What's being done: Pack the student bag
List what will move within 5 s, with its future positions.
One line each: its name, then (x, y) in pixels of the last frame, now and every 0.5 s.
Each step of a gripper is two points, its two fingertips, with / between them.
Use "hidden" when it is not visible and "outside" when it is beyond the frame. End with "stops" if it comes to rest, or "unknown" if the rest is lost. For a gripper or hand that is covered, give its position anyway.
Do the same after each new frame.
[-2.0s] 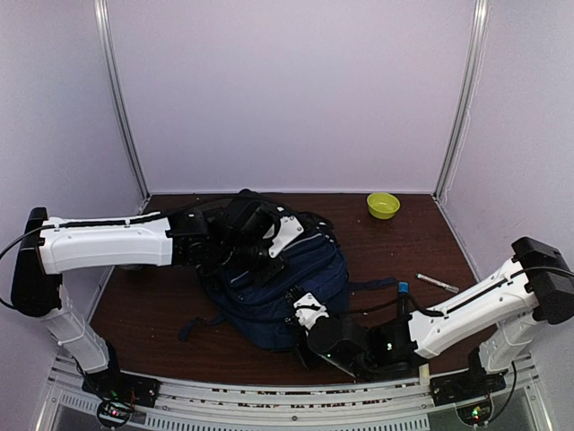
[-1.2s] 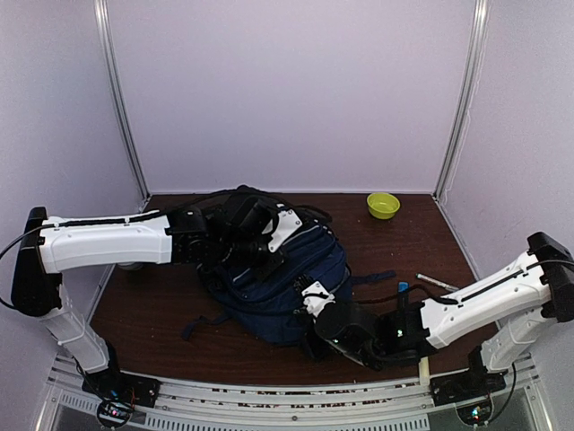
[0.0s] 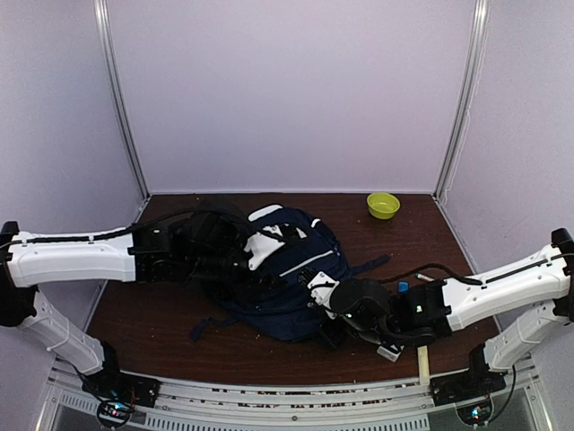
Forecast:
navy blue backpack: (274, 271) (271, 272) (269, 272) (268, 273) (267, 273) (267, 274) (268, 277) (268, 277) (267, 280) stops
left gripper: (244, 302)/(260, 295) (239, 341)/(262, 335) (247, 342)/(267, 334) (240, 342)/(260, 335) (228, 342)/(251, 335) (225, 344)/(247, 337) (227, 344)/(253, 335) (241, 345)/(274, 327) (246, 344)/(285, 323) (242, 343)/(288, 323) (239, 340)/(285, 317)
right gripper: (318, 337)/(325, 340) (322, 337)/(329, 339) (324, 330)/(331, 332) (316, 310)/(327, 320) (308, 301)/(329, 317) (311, 308)/(334, 323) (312, 319)/(333, 333) (309, 317)/(329, 332) (303, 322)/(322, 333) (299, 325)/(314, 333) (299, 323)/(312, 331)

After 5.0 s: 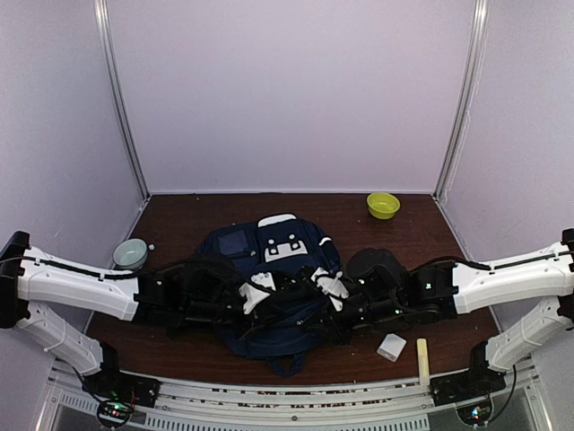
navy blue backpack: (266, 284) (266, 284) (266, 284) (266, 282) (264, 283) (268, 289) (275, 296) (271, 295) (266, 298) (262, 303) (262, 302)
left gripper: (239, 340)/(284, 316) (235, 340)/(281, 316) (239, 350)/(285, 337) (242, 345)/(290, 324) (217, 340)/(270, 314) (213, 344)/(271, 321) (216, 349)/(274, 330) (200, 349)/(253, 325) (209, 350)/(259, 333) (241, 346)/(286, 332) (246, 346)/(292, 330)
right gripper: (299, 323)/(312, 331) (300, 321)/(312, 330) (300, 321)/(312, 330) (303, 316)/(314, 324) (305, 304)/(314, 312) (326, 303)/(332, 312) (335, 315)/(341, 324) (339, 307)/(342, 316) (332, 309)/(335, 317) (316, 316)/(321, 322) (319, 308)/(324, 316)

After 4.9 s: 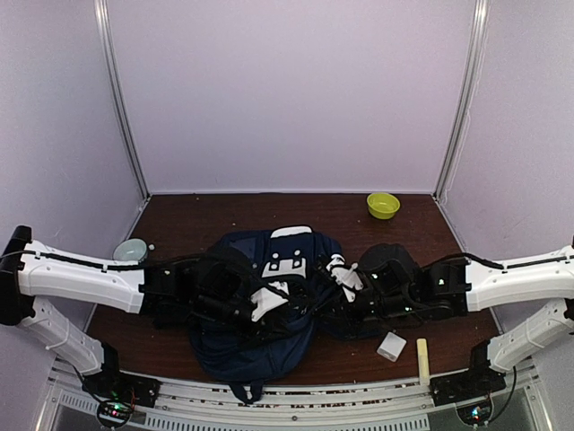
left gripper: (248, 347)/(292, 332) (243, 344)/(290, 325) (249, 341)/(294, 323) (259, 338)/(300, 321) (253, 330)/(287, 314) (237, 326)/(259, 309) (233, 327)/(254, 309) (231, 327)/(252, 309) (233, 330)/(263, 313) (236, 339)/(267, 324) (241, 352)/(266, 344)
right gripper: (316, 312)/(320, 320) (327, 297)/(333, 305) (337, 291)/(345, 302) (350, 285)/(361, 300) (342, 283)/(352, 301) (325, 285)/(329, 309) (322, 287)/(325, 312) (321, 288)/(324, 313) (327, 287)/(330, 312) (341, 286)/(345, 312) (346, 288)/(351, 314)

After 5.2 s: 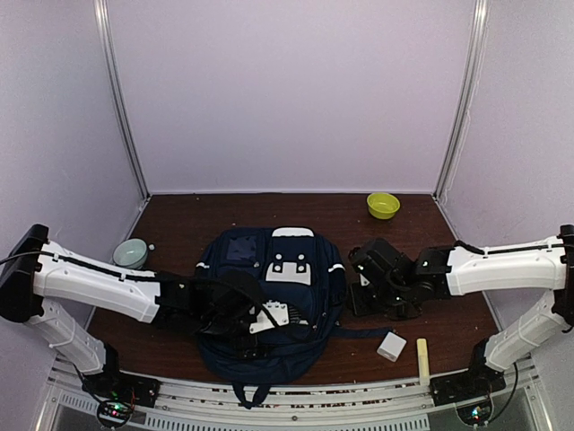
navy blue backpack: (267, 304) (268, 303) (269, 301) (267, 301) (265, 301) (265, 300) (265, 300) (265, 300) (264, 300) (260, 299) (256, 298)
left gripper: (244, 358)/(265, 354) (247, 357)/(262, 354) (247, 350)/(255, 349) (242, 341)/(249, 339) (237, 332)/(244, 329) (237, 330)/(243, 326) (239, 330)/(245, 326) (239, 330)/(245, 326) (238, 329)/(244, 325) (227, 322)/(233, 318) (217, 315)/(223, 312)
right gripper: (349, 288)/(354, 315) (348, 289)/(353, 314) (346, 289)/(351, 312) (334, 286)/(339, 304) (319, 283)/(324, 294) (318, 282)/(322, 291) (321, 283)/(325, 290) (320, 283)/(323, 291) (318, 283)/(322, 291) (316, 280)/(319, 287) (313, 278)/(316, 284)

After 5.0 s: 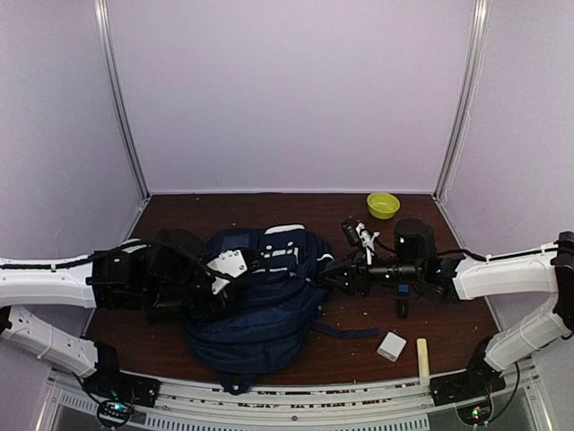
right gripper: (313, 277)/(317, 284) (309, 284)/(313, 294) (307, 281)/(311, 289) (307, 281)/(310, 288) (316, 277)/(320, 284) (325, 278)/(329, 284) (322, 287)/(326, 294) (313, 289)/(317, 298) (309, 287)/(313, 293) (311, 287)/(315, 293) (315, 288)/(317, 294)

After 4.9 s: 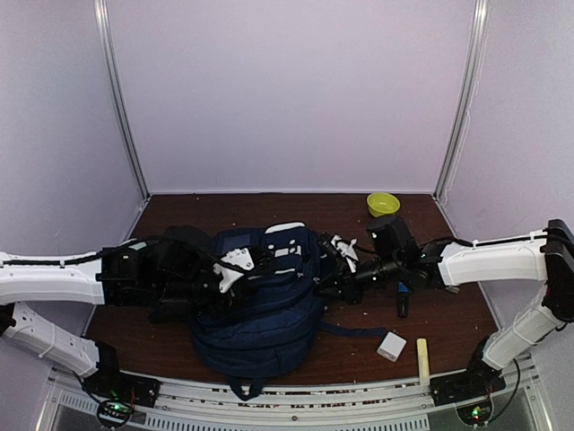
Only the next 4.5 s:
navy blue backpack: (260, 299) (264, 300) (274, 302) (287, 304) (289, 306) (287, 306) (287, 305) (287, 304) (288, 299) (288, 293)
left gripper: (224, 317)/(231, 313) (234, 315)/(240, 312) (246, 315)/(252, 312) (261, 317)/(267, 313) (268, 316)/(274, 313) (268, 318)/(276, 313) (253, 324)/(281, 314) (240, 329)/(282, 315) (239, 332)/(265, 323) (240, 333)/(254, 327)
right gripper: (314, 287)/(317, 293) (318, 296)/(321, 301) (331, 299)/(333, 304) (346, 300)/(348, 306) (343, 311)/(345, 316) (333, 320)/(336, 326) (336, 317)/(338, 322) (339, 313)/(342, 318) (344, 309)/(347, 314) (346, 302)/(349, 308)

